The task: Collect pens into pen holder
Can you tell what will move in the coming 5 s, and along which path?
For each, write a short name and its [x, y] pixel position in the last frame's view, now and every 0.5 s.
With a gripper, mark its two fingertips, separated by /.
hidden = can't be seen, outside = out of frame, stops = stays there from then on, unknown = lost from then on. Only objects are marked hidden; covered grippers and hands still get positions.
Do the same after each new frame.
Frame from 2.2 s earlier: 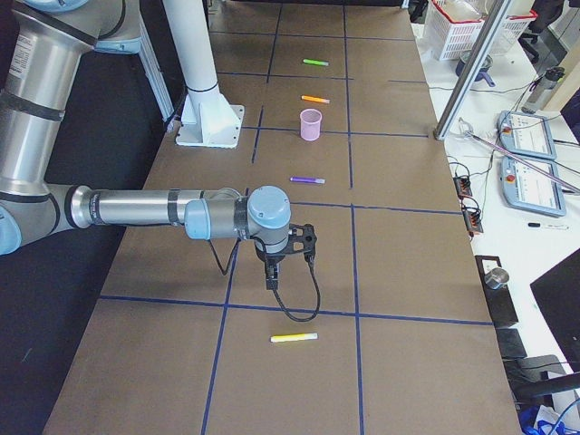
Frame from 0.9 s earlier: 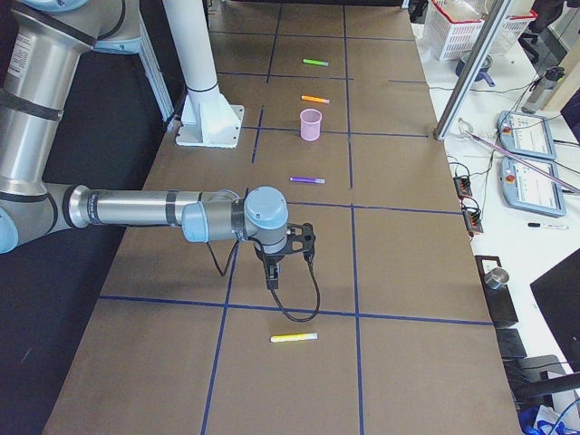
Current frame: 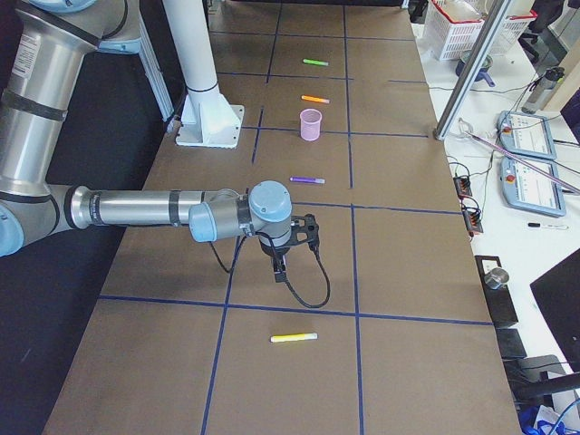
green highlighter pen: [315, 63] [315, 63] [315, 63] [315, 63] [315, 63] [317, 62] [318, 62] [325, 66] [326, 74] [324, 82] [322, 88]
robot's left gripper: outside/[313, 4] [319, 19]/[314, 24] [317, 42]/[314, 48] [317, 57]/[314, 65] [317, 61]/[313, 69] [315, 66]/[314, 68] [317, 66]/[316, 67] [326, 70]/[324, 71] [328, 80]/[326, 81] [325, 86]/[324, 87] [324, 87]/[323, 89]

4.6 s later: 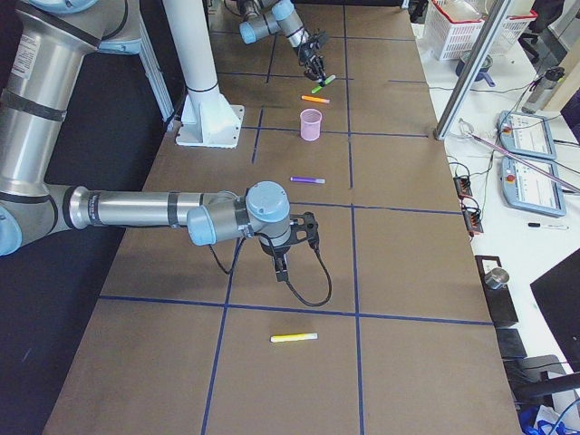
green highlighter pen: [324, 84] [321, 90] [319, 96] [316, 106] [313, 120] [312, 126] stops
robot's left gripper: [324, 87]/[323, 89] [323, 88]/[322, 90] [319, 99]/[318, 102] [316, 104]/[314, 108] [317, 96]/[312, 107] [323, 91]/[317, 101] [323, 88]/[316, 98] [323, 88]/[315, 98] [325, 85]/[318, 95] stops
robot's right gripper: [278, 245]/[283, 275] [277, 246]/[282, 275] [277, 246]/[282, 275] [277, 245]/[282, 274] [277, 246]/[282, 276] [286, 274]/[289, 304] [304, 302]/[307, 331] [302, 311]/[305, 341] [301, 317]/[304, 345] [298, 322]/[300, 349] [295, 330]/[296, 348]

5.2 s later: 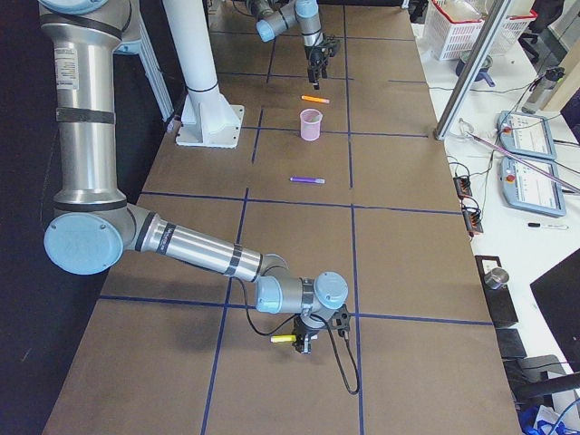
yellow highlighter pen: [294, 337] [300, 318] [310, 290] [321, 239] [320, 187] [319, 134] [318, 107] [317, 105] [315, 103] hidden hidden
robot's left gripper: [323, 82]/[316, 92] [323, 81]/[315, 92] [321, 79]/[314, 90] [317, 78]/[310, 89] [310, 72]/[304, 84] [308, 70]/[301, 81] [307, 71]/[301, 82] [308, 73]/[301, 84] [308, 75]/[301, 85] [314, 84]/[306, 95] [318, 89]/[312, 100]
robot's right gripper: [295, 333]/[295, 346] [299, 328]/[300, 334] [312, 285]/[312, 291] [324, 237]/[324, 242] [325, 169]/[326, 174] [320, 121]/[321, 125] [320, 100]/[320, 104] [321, 99]/[322, 102] [316, 103]/[317, 106] [312, 92]/[313, 104] [311, 92]/[312, 109]

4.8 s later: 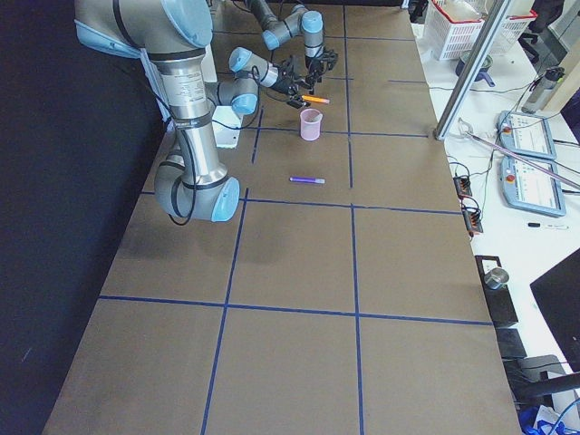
orange highlighter pen: [315, 99] [315, 99] hidden hidden hidden [321, 94] [324, 92] [328, 89] hidden hidden hidden
robot's left gripper: [317, 87]/[310, 97] [317, 95]/[312, 105] [317, 98]/[312, 108] [316, 101]/[312, 108] [315, 103]/[314, 106] [319, 100]/[318, 102] [326, 92]/[326, 94] [330, 91]/[329, 92] [323, 94]/[323, 95] [320, 99]/[320, 100] [319, 102]/[318, 103]
robot's right gripper: [309, 89]/[310, 106] [318, 102]/[318, 121] [316, 128]/[314, 147] [312, 136]/[311, 155] [311, 137]/[311, 155] [309, 142]/[308, 160] [303, 152]/[303, 169] [303, 154]/[304, 171] [305, 156]/[306, 173] stops

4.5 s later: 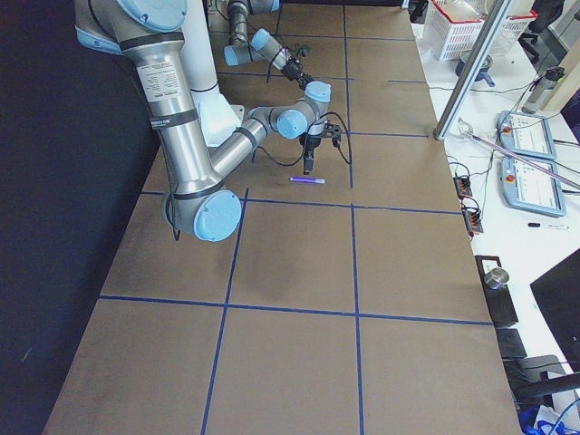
purple highlighter pen: [307, 180] [307, 180] [307, 180] [307, 180] [308, 179] [308, 178] [309, 172] [312, 140] [315, 118] [317, 109] [317, 104]
robot's left gripper: [320, 99]/[320, 100] [319, 101]/[318, 103] [316, 98]/[313, 102] [319, 88]/[315, 92] [324, 86]/[320, 91] [325, 85]/[320, 90] [325, 85]/[320, 90] [326, 83]/[322, 88] [330, 74]/[327, 80] [328, 64]/[326, 73] [326, 63]/[323, 73]
robot's right gripper: [305, 158]/[306, 174] [304, 160]/[305, 177] [305, 163]/[306, 180] [308, 166]/[309, 182] [311, 170]/[310, 186] [311, 176]/[310, 184] [312, 176]/[311, 179] [317, 147]/[316, 150] [319, 111]/[318, 115] [321, 101]/[320, 105] [321, 103]/[320, 106]

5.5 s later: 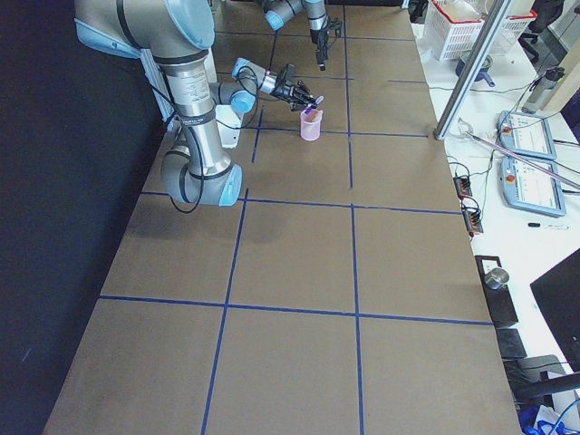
robot's left gripper: [324, 64]/[321, 74] [323, 64]/[320, 74] [323, 64]/[320, 74] [326, 54]/[320, 64] [334, 30]/[327, 40] [336, 3]/[332, 12] outside outside outside stops
robot's right gripper: [318, 104]/[317, 108] [317, 104]/[316, 108] [318, 96]/[315, 111] [318, 98]/[315, 117] [325, 134]/[323, 152] [328, 194]/[333, 215] [319, 262]/[327, 292] [313, 283]/[321, 316] stops

